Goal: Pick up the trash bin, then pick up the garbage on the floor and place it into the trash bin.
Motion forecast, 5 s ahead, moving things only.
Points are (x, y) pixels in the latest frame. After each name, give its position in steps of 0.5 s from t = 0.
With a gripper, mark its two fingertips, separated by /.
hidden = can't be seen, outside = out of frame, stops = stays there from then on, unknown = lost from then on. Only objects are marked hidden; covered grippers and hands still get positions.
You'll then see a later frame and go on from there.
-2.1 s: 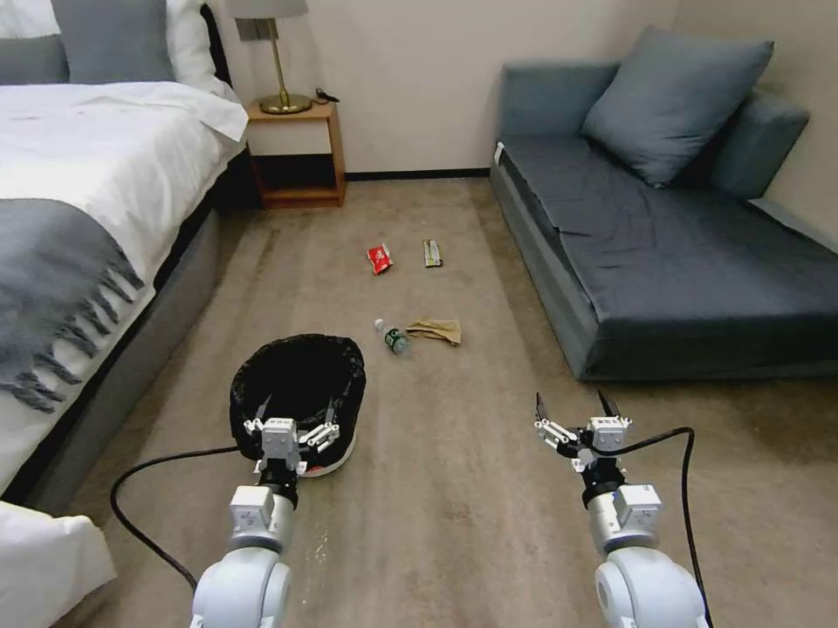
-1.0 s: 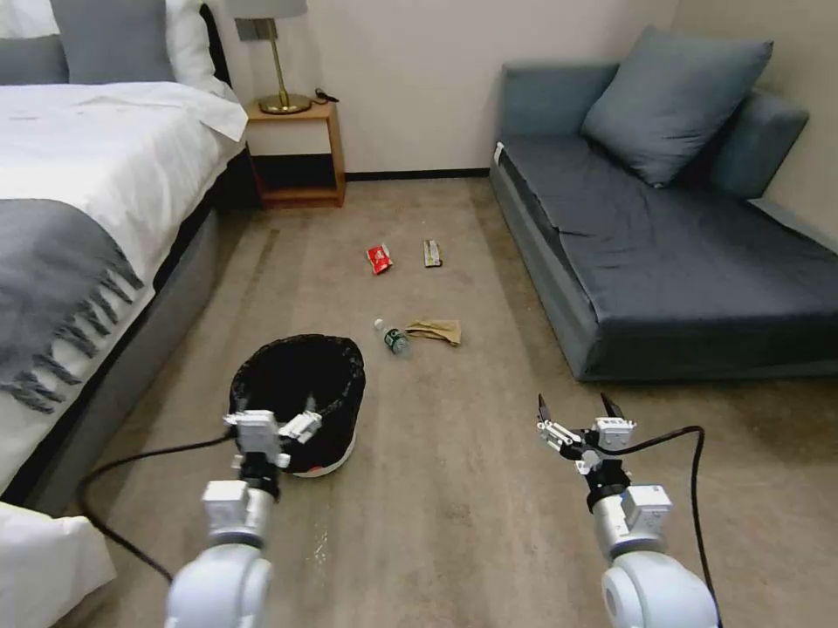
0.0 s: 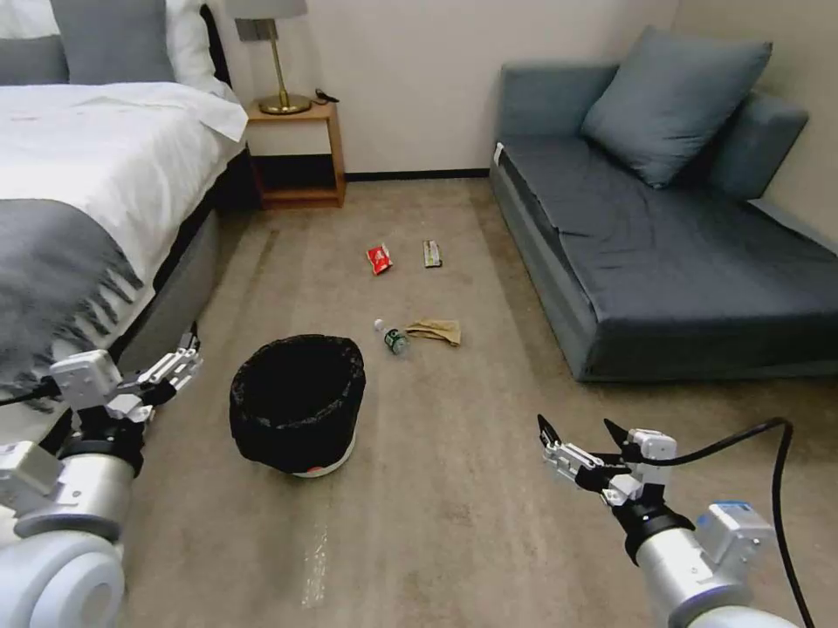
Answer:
trash bin with black liner: (297, 404) (297, 404) (297, 404) (297, 404) (297, 404) (297, 405) (289, 403) (275, 399) (230, 389) (224, 400) (230, 402)
robot's left gripper: (123, 343)/(193, 327) (138, 357)/(190, 333) (159, 389)/(199, 365) (193, 395)/(230, 373) (231, 398)/(268, 378) (242, 400)/(266, 387) (249, 401)/(252, 399) (215, 384)/(218, 383) (160, 373)/(164, 372) (154, 386)/(158, 385) (161, 384)/(165, 383)
robot's right gripper: (608, 422)/(543, 417) (607, 412)/(543, 406) (610, 408)/(546, 401) (613, 409)/(549, 403) (616, 407)/(552, 402) (616, 406)/(552, 400) (615, 409)/(552, 402) (607, 411)/(545, 405) stops

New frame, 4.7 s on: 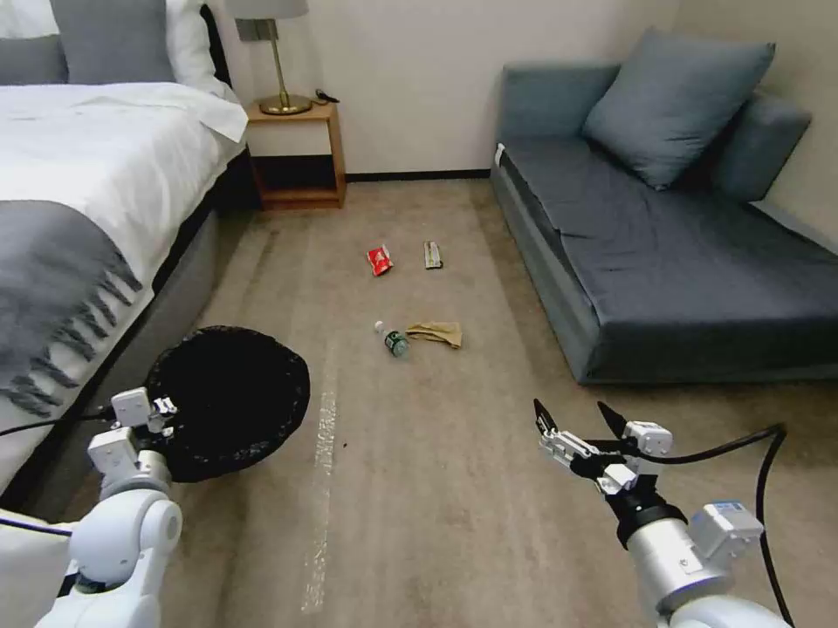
trash bin with black liner: (227, 404) (232, 400) (230, 400) (230, 400) (230, 400) (228, 401) (226, 402) (226, 405) (225, 407) (221, 415) (216, 423)
clear plastic bottle with green label: (393, 341) (394, 355) (392, 365) (391, 378) (390, 392) (390, 411) (387, 431) (385, 454) (384, 476) stops
crumpled brown paper bag: (436, 334) (439, 347) (439, 356) (439, 369) (439, 383) (441, 399) (440, 419) (441, 440) (443, 462) stops
red snack wrapper: (380, 260) (380, 270) (377, 275) (376, 283) (375, 291) (374, 302) (371, 314) (370, 326) (368, 338) stops
robot's left gripper: (157, 387)/(161, 386) (163, 385)/(166, 384) (161, 385)/(165, 384) (161, 386)/(164, 385) (160, 384)/(164, 383) (158, 386)/(162, 385) (158, 387)/(162, 386) (159, 391)/(162, 390) (157, 393)/(161, 392) (154, 394)/(157, 393) (147, 407)/(151, 406)
robot's right gripper: (602, 406)/(539, 402) (603, 408)/(540, 404) (604, 409)/(540, 405) (601, 409)/(538, 406) (598, 411)/(536, 408) (597, 412)/(534, 410) (596, 413)/(533, 410) (594, 413)/(531, 411) (591, 414)/(529, 412) (588, 409)/(526, 411) (570, 369)/(519, 381)

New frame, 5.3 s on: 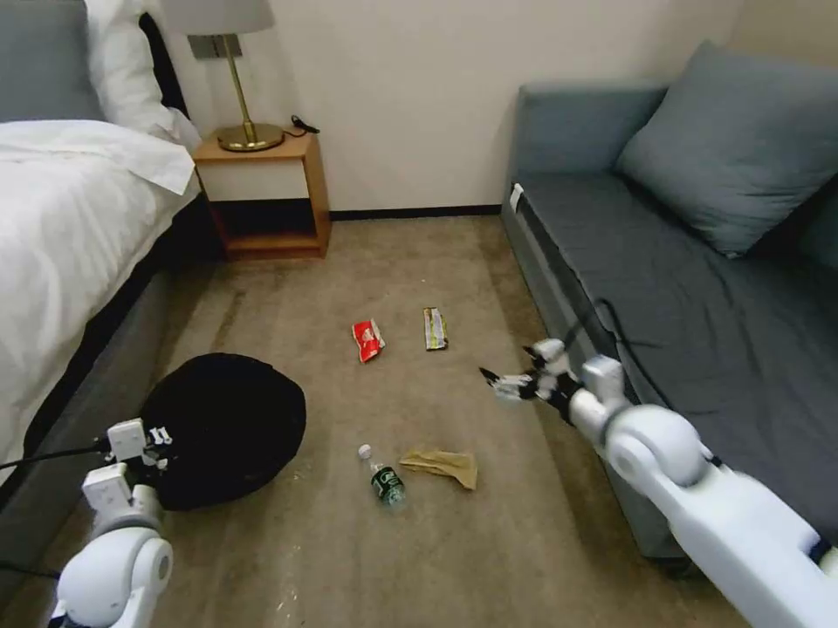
trash bin with black liner: (223, 430) (217, 442) (203, 440) (189, 445) (190, 443) (191, 441) (193, 440) (195, 440) (196, 440) (202, 439) (210, 439)
clear plastic bottle with green label: (384, 480) (384, 480) (384, 480) (384, 480) (384, 480) (384, 480) (381, 481) (365, 452) (340, 404) (303, 392) (258, 406)
robot's left gripper: (153, 415)/(157, 414) (149, 427)/(153, 426) (134, 427)/(138, 426) (116, 434)/(120, 432) (121, 430)/(125, 429) (120, 430)/(124, 429) (122, 429)/(126, 428) (121, 433)/(125, 432) (119, 429)/(124, 428) (133, 424)/(137, 423) (137, 424)/(141, 423)
robot's right gripper: (522, 347)/(480, 367) (432, 362)/(398, 390) (389, 428)/(361, 465) (369, 439)/(341, 477) (388, 441)/(362, 477) (394, 453)/(368, 489) (393, 466)/(373, 494) (387, 471)/(380, 481) (358, 417)/(350, 426) (269, 364)/(257, 373) (224, 402)/(212, 414)

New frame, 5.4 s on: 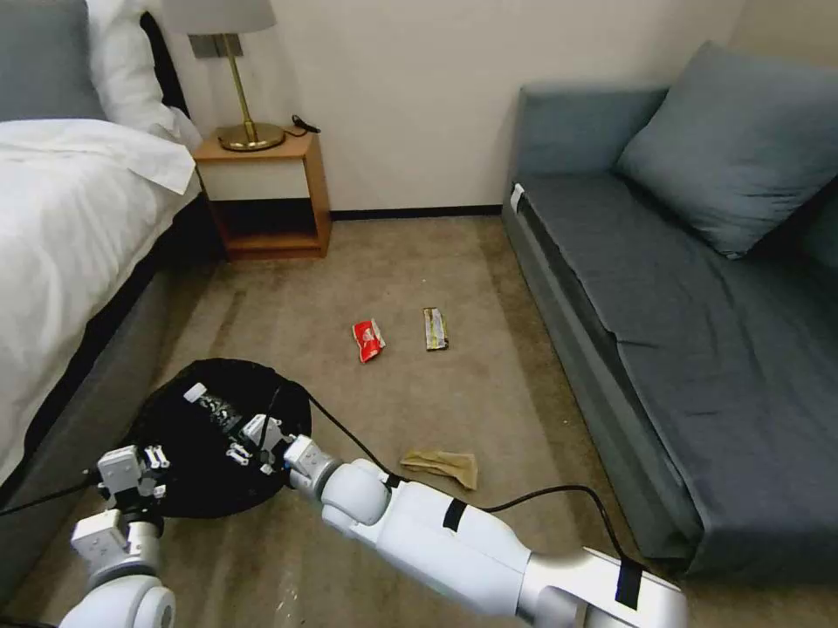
clear plastic bottle with green label: (223, 416) (220, 438) (218, 460) (217, 470) (217, 472) (217, 473) (218, 476) (219, 475) (221, 470) stops
crumpled brown paper bag: (443, 467) hidden hidden (443, 467) (441, 467) (439, 467) (437, 462) (368, 400) (240, 377) (205, 403) (223, 425)
robot's right gripper: (234, 417)/(217, 434) (233, 407)/(193, 451) (315, 400)/(281, 447) (411, 441)/(389, 483) (453, 439)/(431, 475) (456, 457)/(444, 478) (449, 467)/(447, 469) (381, 403)/(380, 404) (248, 383)/(246, 385) (217, 429)/(215, 432) (244, 418)/(215, 445)

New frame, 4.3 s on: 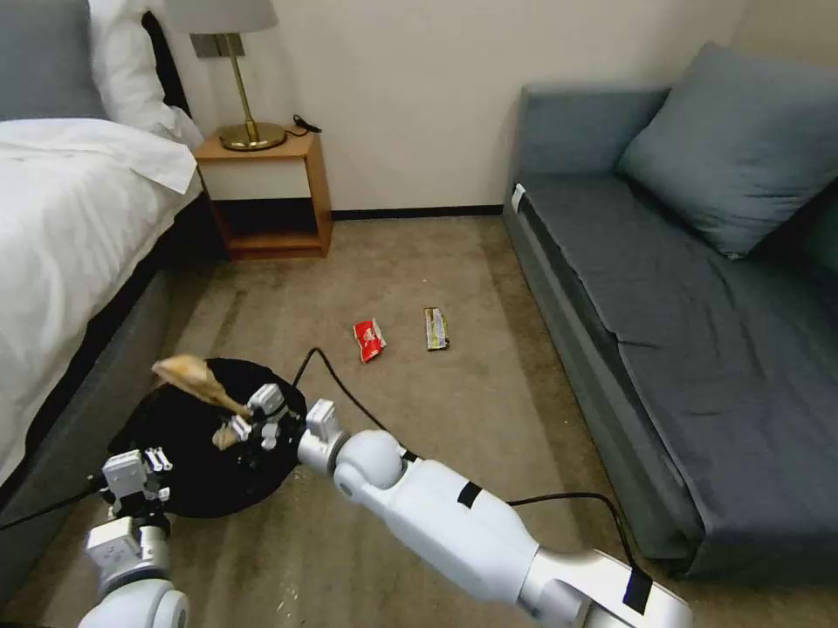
crumpled brown paper bag: (202, 394) (211, 416) (242, 438) (242, 445) stops
red snack wrapper: (368, 340) (368, 340) (368, 340) (368, 340) (368, 340) (368, 340) (367, 351) (365, 361) (365, 379) (362, 406) (358, 440)
robot's left gripper: (145, 428)/(149, 427) (148, 428)/(152, 427) (145, 436)/(149, 434) (135, 441)/(139, 440) stops
robot's right gripper: (214, 411)/(212, 413) (232, 421)/(217, 435) (245, 407)/(201, 448) (331, 347)/(282, 370) (429, 381)/(388, 394) (433, 379)/(393, 390) (433, 382)/(393, 392) (431, 382)/(391, 393) (430, 389)/(389, 401) (431, 393)/(391, 405) (432, 395)/(391, 408)

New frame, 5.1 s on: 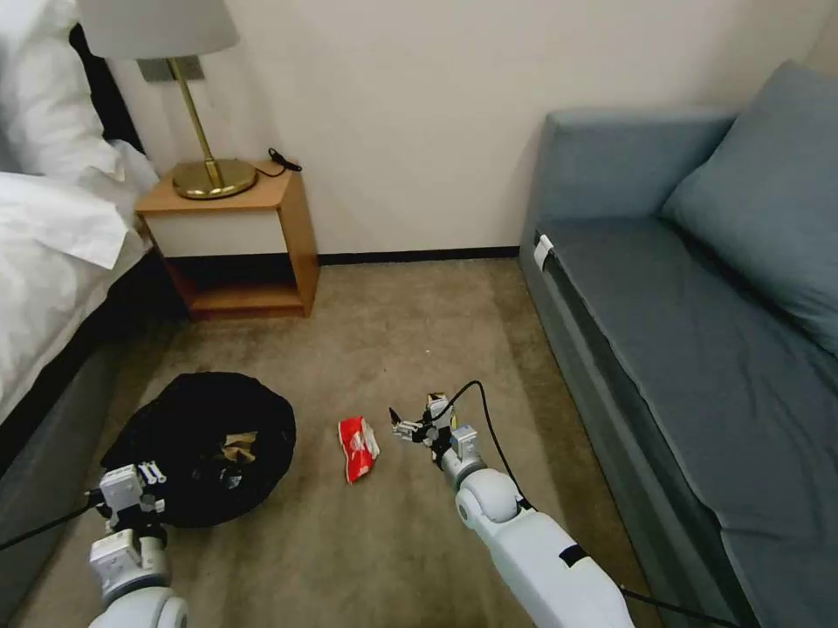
trash bin with black liner: (199, 449) (198, 449) (194, 448) (189, 446) (187, 449) (185, 452) (183, 457) (189, 444) (190, 445) (195, 444) (202, 440)
red snack wrapper: (357, 447) (356, 471) (356, 471) (356, 471) (360, 467) (366, 462) (360, 457) (351, 415) (313, 322) (229, 386) (223, 416)
robot's left gripper: (136, 444)/(140, 442) (134, 443)/(139, 442) (126, 440)/(131, 439) (123, 440)/(128, 439) (117, 442)/(122, 441) (117, 447)/(121, 446) (116, 451)/(121, 449) (119, 436)/(124, 434) (120, 436)/(125, 435) (127, 436)/(131, 435) (133, 432)/(137, 431)
robot's right gripper: (431, 395)/(391, 409) (423, 394)/(384, 411) (390, 374)/(354, 398) (375, 412)/(345, 442) (386, 440)/(360, 473) (387, 453)/(374, 470) (372, 457)/(372, 457) (362, 410)/(362, 410) (324, 328)/(324, 328) (244, 388)/(244, 388) (239, 418)/(238, 418)

